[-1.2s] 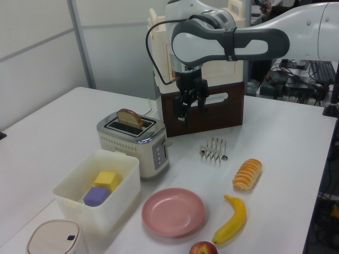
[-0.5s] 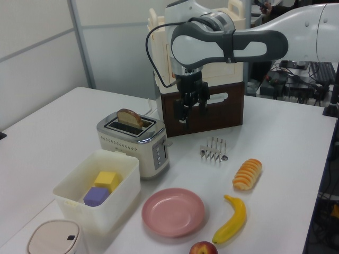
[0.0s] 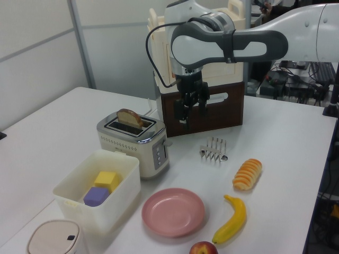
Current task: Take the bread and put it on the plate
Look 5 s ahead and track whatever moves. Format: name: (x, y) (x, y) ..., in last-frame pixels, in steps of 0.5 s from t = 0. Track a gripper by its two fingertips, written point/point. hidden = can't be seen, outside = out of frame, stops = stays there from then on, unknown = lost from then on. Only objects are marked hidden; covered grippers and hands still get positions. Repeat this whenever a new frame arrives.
slice of bread: (131, 130) (131, 130) (131, 130) (131, 130) (131, 130) (131, 130) (131, 130) (131, 130) (132, 129) (133, 126) (132, 112)
gripper: (202, 115)/(186, 128) (202, 115)/(186, 128) (201, 115)/(185, 128) (196, 114)/(180, 127) (181, 114)/(165, 125) (166, 104)/(149, 114) (158, 110)/(141, 120) (154, 116)/(138, 125) (147, 119)/(139, 123) (142, 122)/(141, 122) (140, 107)/(139, 107)

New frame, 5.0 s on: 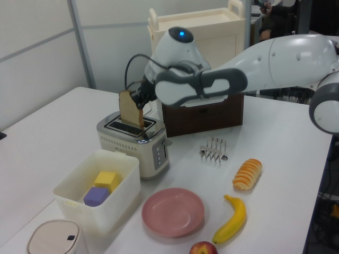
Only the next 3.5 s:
slice of bread: (132, 112) (146, 99) (167, 124) (180, 153) (175, 183) (159, 201) (171, 210) (174, 212)
gripper: (140, 107)/(139, 107) (155, 94)/(153, 93) (180, 113)/(178, 113) (192, 132)/(191, 132) (183, 168)/(182, 168) (168, 183)/(166, 184) (175, 178)/(159, 183) (182, 150)/(165, 159)

